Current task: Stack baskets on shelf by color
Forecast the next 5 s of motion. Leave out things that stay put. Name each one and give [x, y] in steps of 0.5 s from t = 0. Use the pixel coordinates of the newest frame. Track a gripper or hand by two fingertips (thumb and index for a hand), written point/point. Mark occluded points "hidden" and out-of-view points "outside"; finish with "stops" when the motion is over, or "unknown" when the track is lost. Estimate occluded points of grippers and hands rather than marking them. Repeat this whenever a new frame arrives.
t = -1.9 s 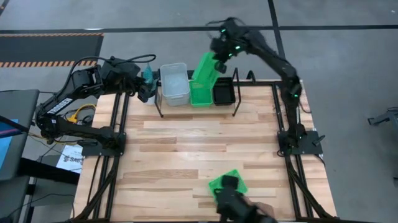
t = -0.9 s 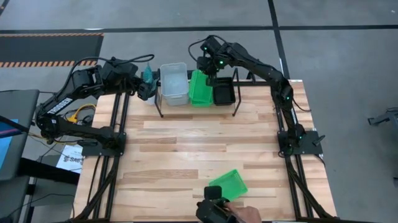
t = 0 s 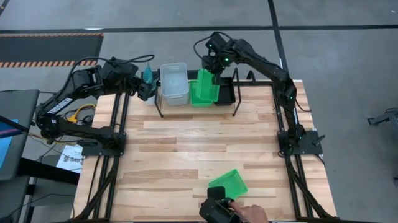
green plastic basket: [207, 85] [206, 87] [207, 88] [201, 92] stops
green plastic basket: [228, 188] [228, 188] [228, 188] [228, 188] [228, 188] [228, 188] [229, 187] [230, 187] [231, 180] [219, 129] [208, 80]
human hand: [236, 215]/[229, 203] [234, 216]/[227, 204] [232, 214]/[225, 203] [231, 213]/[223, 201] outside outside outside outside outside outside [252, 221]/[246, 211]
robot's left gripper: [144, 81]/[150, 84] [144, 81]/[150, 84] [144, 81]/[150, 84] [144, 81]/[150, 84] [144, 81]/[150, 84] [147, 80]/[153, 84] [152, 72]/[157, 78] [151, 72]/[157, 78] [150, 74]/[156, 80] [148, 78]/[154, 84] [148, 78]/[154, 83]
robot's right gripper: [208, 72]/[208, 71] [207, 74]/[207, 73] [205, 75]/[205, 73] [204, 78]/[204, 73] [219, 91]/[221, 86] [242, 138]/[246, 133] [243, 171]/[248, 166] [239, 179]/[246, 172] [240, 174]/[240, 173] [221, 116]/[221, 116] [210, 64]/[210, 63]

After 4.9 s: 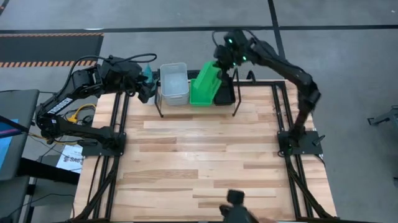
green plastic basket: [208, 79] [207, 83] [205, 86] [203, 90] stops
human hand: [253, 222]/[248, 212] [246, 218]/[239, 208] [238, 214]/[230, 203] [231, 210]/[221, 199] outside outside outside outside outside outside outside
robot's left gripper: [148, 78]/[154, 83] [147, 78]/[153, 82] [147, 76]/[153, 80] [146, 76]/[153, 80] [146, 76]/[153, 80] [144, 73]/[151, 76] [108, 62]/[114, 68] [114, 84]/[117, 89] [126, 92]/[129, 96] [138, 101]/[141, 106] [145, 105]/[147, 110]
robot's right gripper: [212, 67]/[213, 66] [203, 68]/[203, 67] [204, 73]/[204, 71] [202, 76]/[202, 73] [202, 75]/[202, 71] [225, 63]/[226, 58] [256, 69]/[255, 64] [261, 84]/[261, 80] [268, 104]/[267, 101] [259, 112]/[258, 108] [255, 114]/[254, 110]

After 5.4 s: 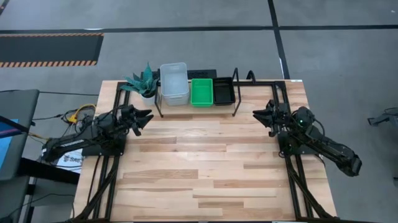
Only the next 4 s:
robot's right gripper: [253, 115]/[252, 111] [250, 117]/[250, 114] [251, 122]/[250, 118] stops

